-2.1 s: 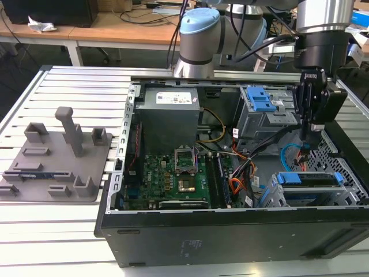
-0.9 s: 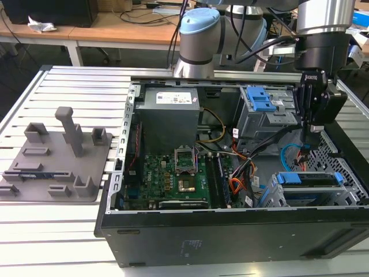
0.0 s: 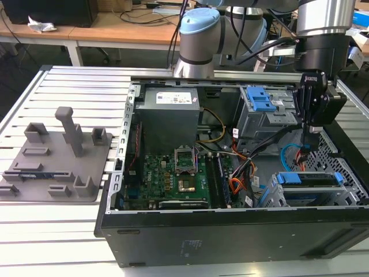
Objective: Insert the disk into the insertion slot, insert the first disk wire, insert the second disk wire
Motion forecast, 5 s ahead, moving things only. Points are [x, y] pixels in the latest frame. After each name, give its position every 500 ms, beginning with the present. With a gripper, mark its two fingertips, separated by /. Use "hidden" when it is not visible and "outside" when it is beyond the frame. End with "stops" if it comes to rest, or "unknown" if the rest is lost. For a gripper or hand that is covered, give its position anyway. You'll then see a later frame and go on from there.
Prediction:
gripper: [308, 142]/[309, 144] [308, 143]/[309, 144] [308, 143]/[310, 144] [308, 143]/[310, 144] [310, 143]/[311, 144] [310, 143]/[312, 145] [309, 144]/[311, 146] [311, 144]/[313, 146] [313, 146]/[315, 148] [315, 149]/[316, 151] [317, 152]/[319, 154]

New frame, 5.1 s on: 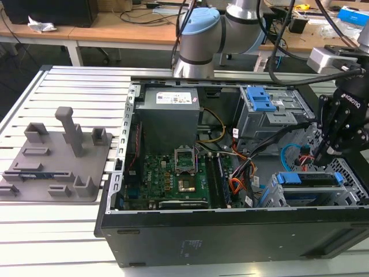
gripper: [318, 154]/[320, 156] [320, 155]/[322, 158] [319, 152]/[320, 155] [319, 152]/[320, 155] [320, 153]/[321, 156] [320, 153]/[321, 156] [321, 155]/[322, 158] [323, 159]/[325, 162] [324, 161]/[326, 164] stops

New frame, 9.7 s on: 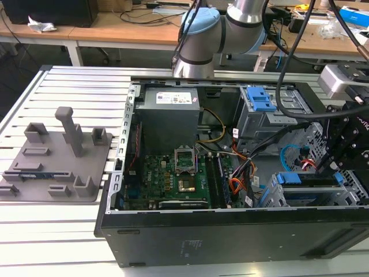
gripper: [322, 167]/[323, 170] [321, 168]/[322, 171] [321, 169]/[322, 172] [323, 153]/[332, 170] [322, 144]/[336, 170] [321, 144]/[336, 169] [321, 143]/[336, 169] [321, 143]/[336, 169] [320, 142]/[337, 164] [319, 145]/[331, 157] [312, 141]/[323, 151]

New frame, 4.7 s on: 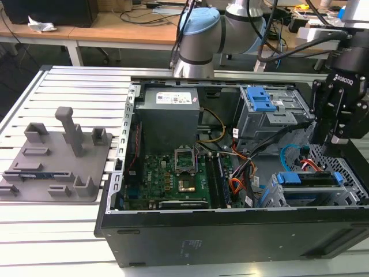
gripper: [317, 144]/[329, 155] [308, 140]/[319, 150] [304, 142]/[315, 153] [299, 145]/[310, 155] [299, 145]/[310, 155] [301, 148]/[307, 153] stops

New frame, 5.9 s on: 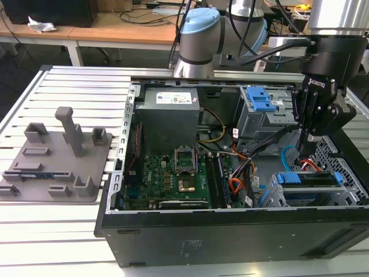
gripper: [303, 149]/[305, 151] [305, 149]/[307, 151] [312, 149]/[314, 151] [310, 148]/[312, 150] [310, 152]/[312, 154] [308, 153]/[310, 156] [307, 153]/[309, 156] [307, 154]/[309, 157] [307, 154]/[309, 157] [308, 155]/[309, 157] [309, 157]/[311, 160]

